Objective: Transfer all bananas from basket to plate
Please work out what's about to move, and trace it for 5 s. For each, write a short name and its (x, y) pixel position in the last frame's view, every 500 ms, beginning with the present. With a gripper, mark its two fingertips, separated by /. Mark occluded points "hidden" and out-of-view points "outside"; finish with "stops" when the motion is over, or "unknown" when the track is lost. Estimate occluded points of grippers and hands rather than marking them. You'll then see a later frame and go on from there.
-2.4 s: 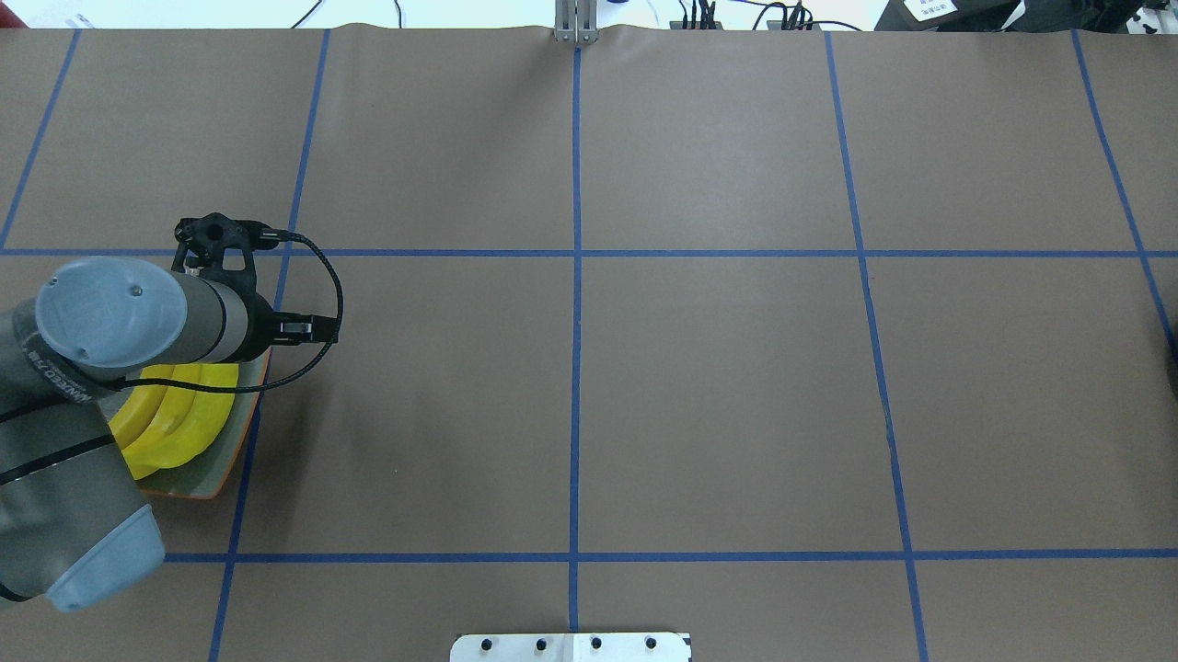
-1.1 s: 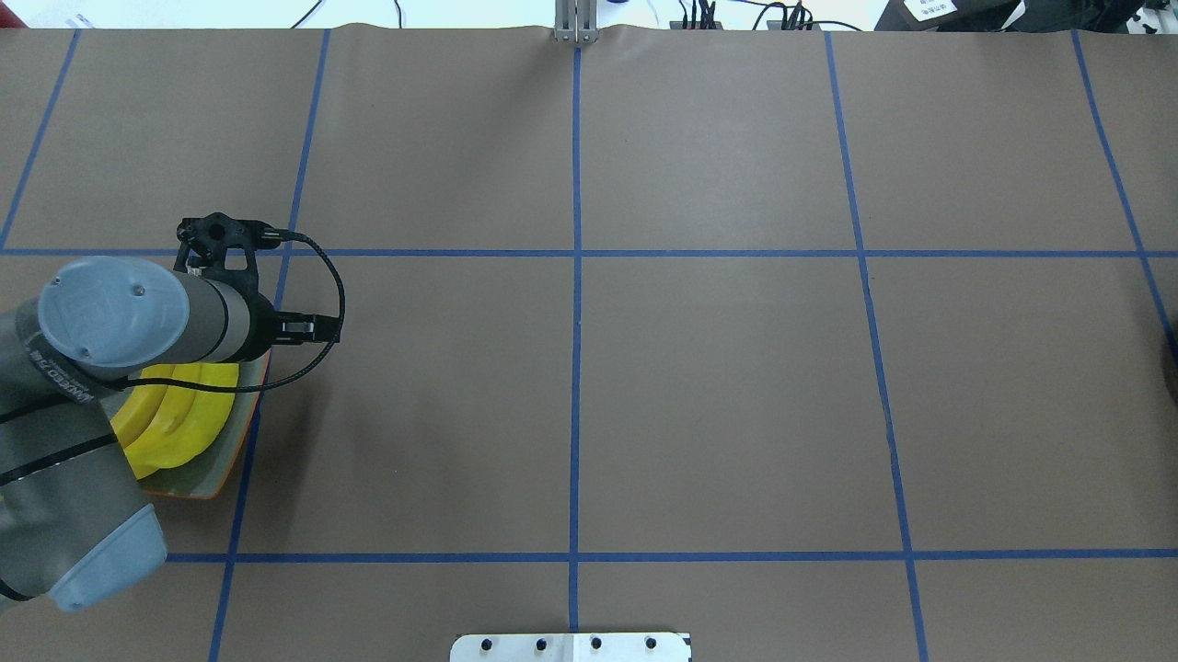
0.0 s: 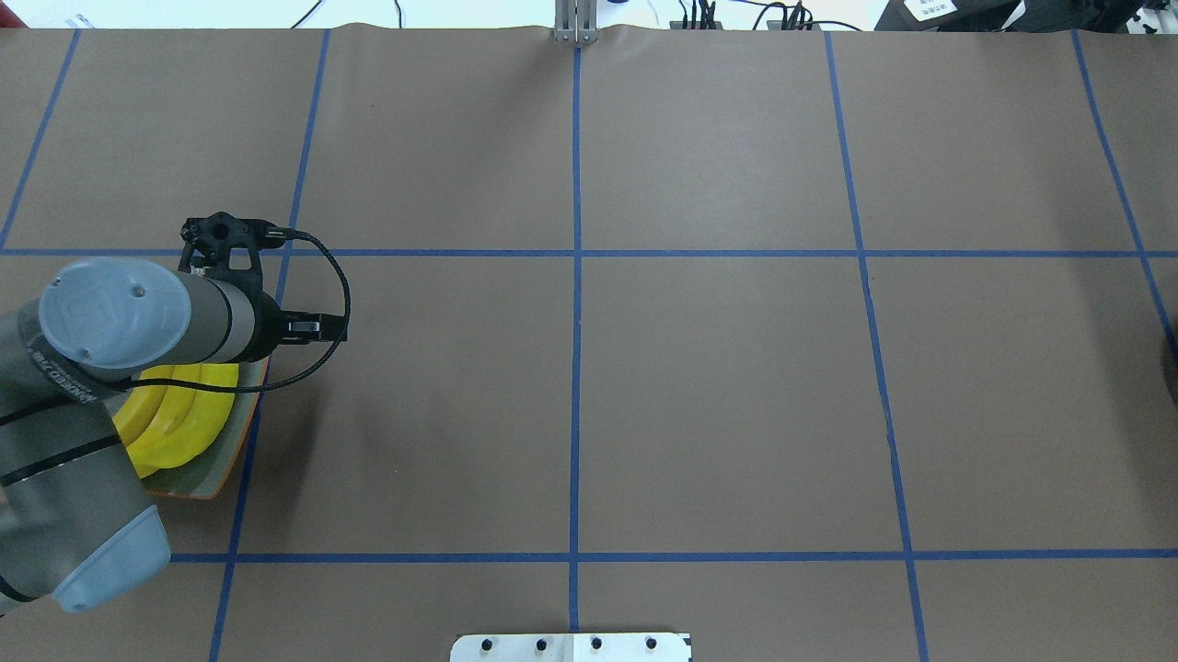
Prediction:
yellow banana: hidden hidden (1128, 151) (1010, 176) (893, 201) (803, 225) (743, 250) (708, 269) (699, 273) (696, 279) (690, 289)
robot's left gripper: (262, 328)/(335, 330) (318, 306)/(391, 305) (396, 296)/(469, 284) (458, 297)/(533, 275) (511, 319)/(584, 282) (554, 331)/(623, 275) (583, 327)/(644, 258) (596, 340)/(659, 271) (628, 373)/(696, 307) (639, 370)/(707, 305) (661, 365)/(731, 300)
robot's right gripper: outside outside (1128, 142)/(1150, 149) (978, 151)/(1004, 159) (872, 185)/(898, 194) (797, 210)/(825, 220) (740, 236)/(768, 244) (699, 259)/(726, 262) (691, 261)/(718, 263) (690, 269)/(716, 270) (683, 277)/(710, 278)

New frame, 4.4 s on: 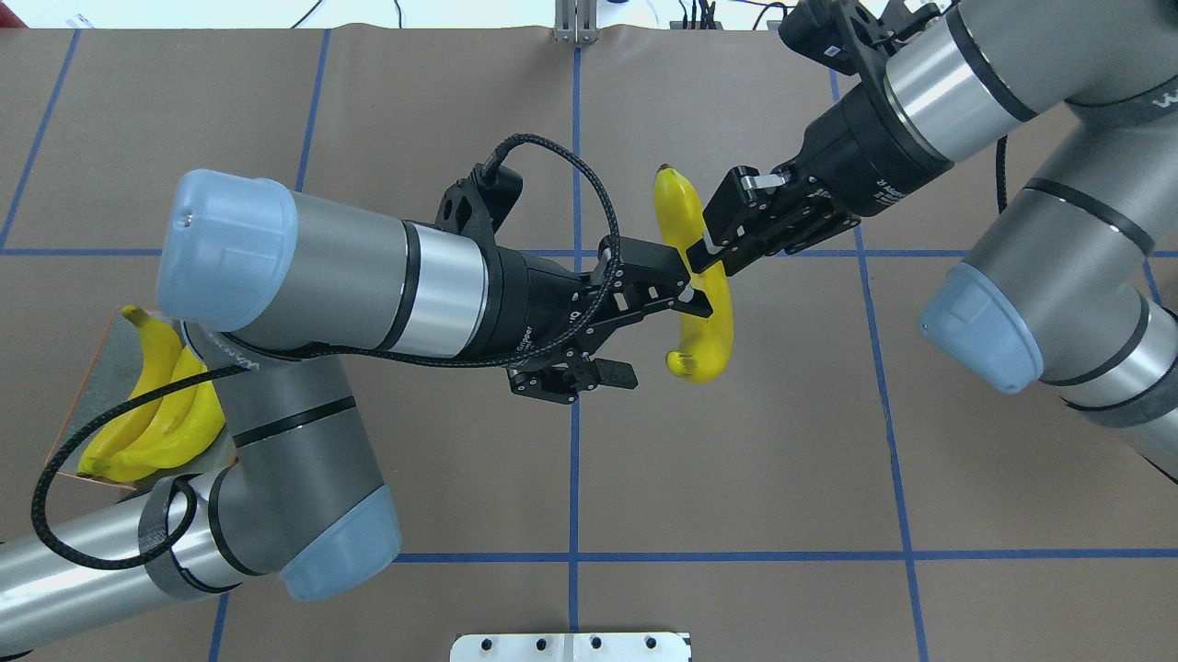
yellow banana: (698, 276) (691, 287) (688, 291) (686, 293) (684, 294) (665, 279) (646, 265) (594, 242) (414, 217) (266, 248) (209, 294)
robot's left gripper: (637, 371)/(704, 306) (657, 365)/(726, 300) (670, 379)/(739, 317) (682, 392)/(744, 339) (702, 384)/(733, 357) (701, 383)/(732, 356) (695, 377)/(725, 351) (621, 328)/(648, 302) (431, 287)/(456, 264) (260, 327)/(285, 310) (194, 365)/(219, 352)
robot's right gripper: (691, 265)/(717, 267) (684, 276)/(710, 278) (682, 278)/(709, 279) (683, 279)/(709, 280) (683, 282)/(709, 283) (672, 277)/(733, 281) (682, 257)/(753, 263) (754, 174)/(822, 194) (836, 114)/(901, 145) (872, 117)/(936, 148) (877, 120)/(942, 150)

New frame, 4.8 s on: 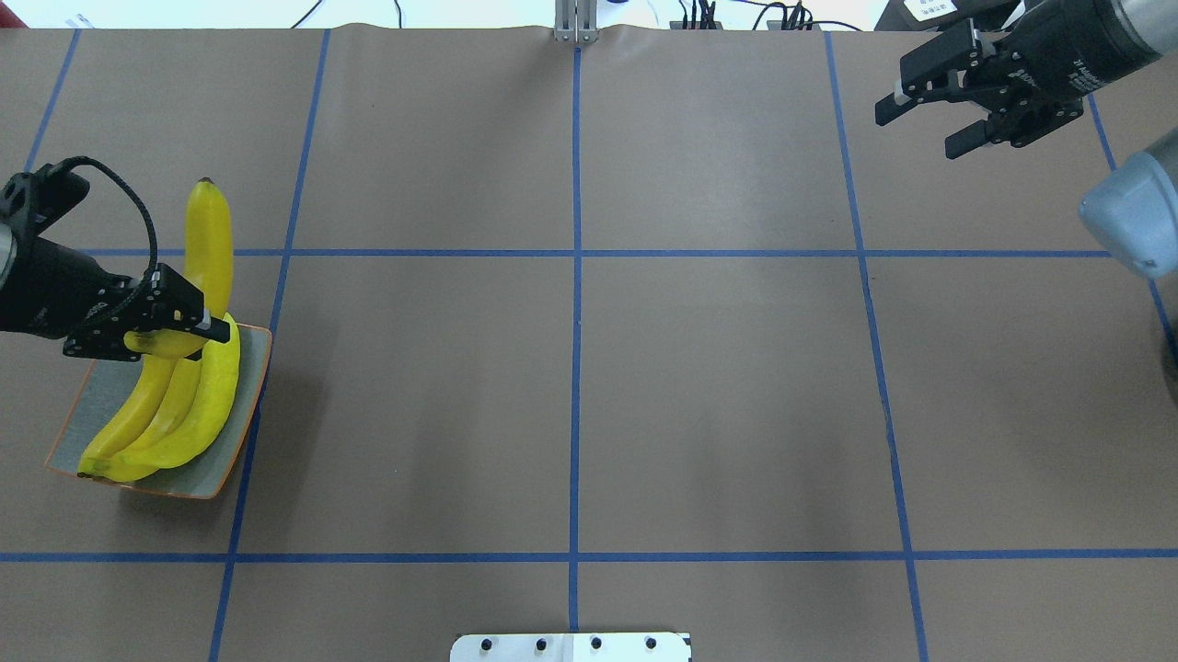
yellow banana: (202, 274) (219, 326) (224, 356) (221, 369) (219, 373) (217, 377) (217, 380) (217, 384) stops
robot's left gripper: (207, 350)/(232, 335) (209, 398)/(235, 387) (224, 428)/(251, 419) (211, 435)/(237, 427) (208, 439)/(234, 431) (206, 441)/(232, 433) (204, 442)/(231, 434) (202, 442)/(230, 433) (179, 436)/(240, 417) (172, 416)/(232, 394) (117, 336)/(174, 319)

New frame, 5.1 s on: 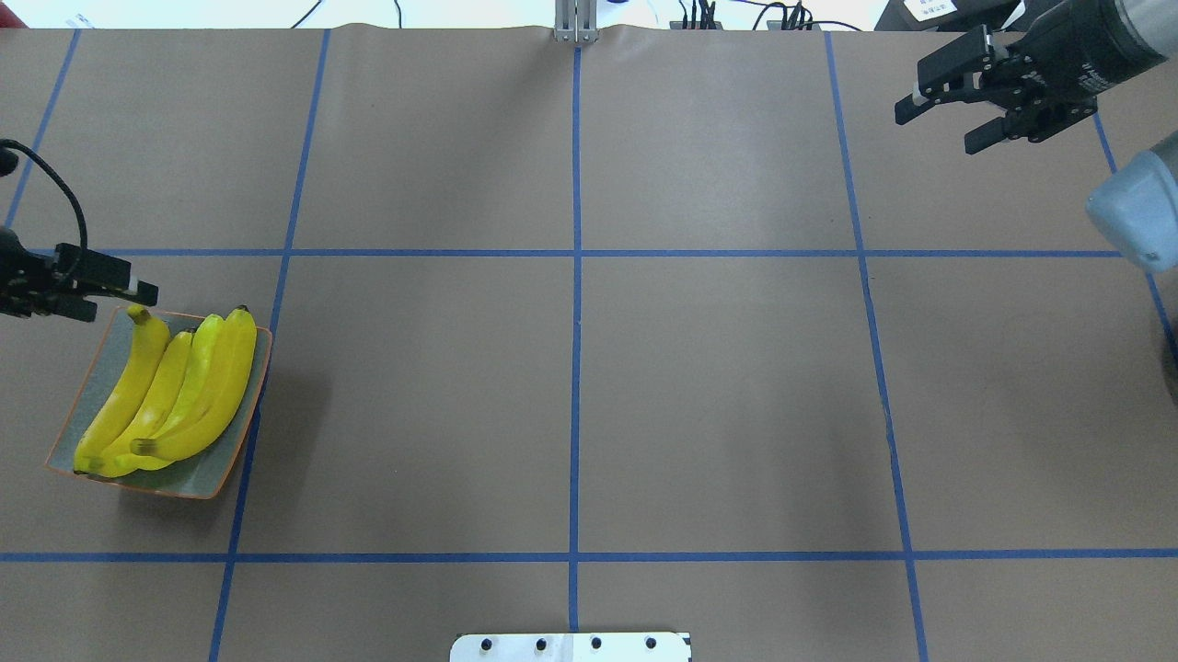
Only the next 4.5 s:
robot's left gripper: (99, 313)/(157, 300) outside/(63, 214) outside outside outside outside stops
robot's right gripper: (898, 119)/(962, 145) (983, 122)/(1053, 130) (1144, 175)/outside outside outside outside outside outside stops

